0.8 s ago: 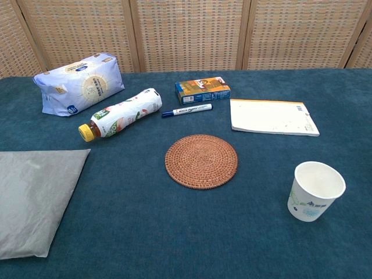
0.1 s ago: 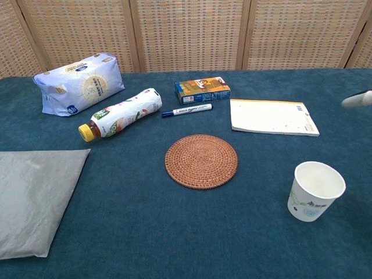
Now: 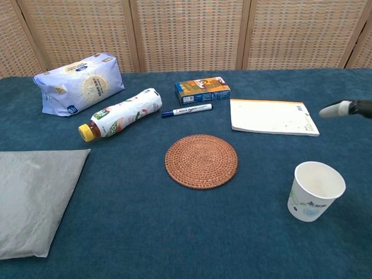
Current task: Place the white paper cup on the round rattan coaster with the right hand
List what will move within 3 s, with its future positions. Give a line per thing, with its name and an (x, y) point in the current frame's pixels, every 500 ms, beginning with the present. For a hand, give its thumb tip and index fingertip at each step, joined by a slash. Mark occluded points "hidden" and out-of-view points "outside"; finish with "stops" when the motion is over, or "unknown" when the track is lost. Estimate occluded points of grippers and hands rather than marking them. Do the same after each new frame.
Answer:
white paper cup: (314, 191) (314, 191) (305, 179) (283, 162) (214, 140) (199, 145) (196, 141)
five-fingered robot hand: (371, 184)/(320, 114) (338, 213)/(277, 150) (318, 191)/(280, 150) (288, 168)/(269, 143) (214, 142)/(201, 121) (198, 147)/(186, 127) (200, 142)/(163, 88)

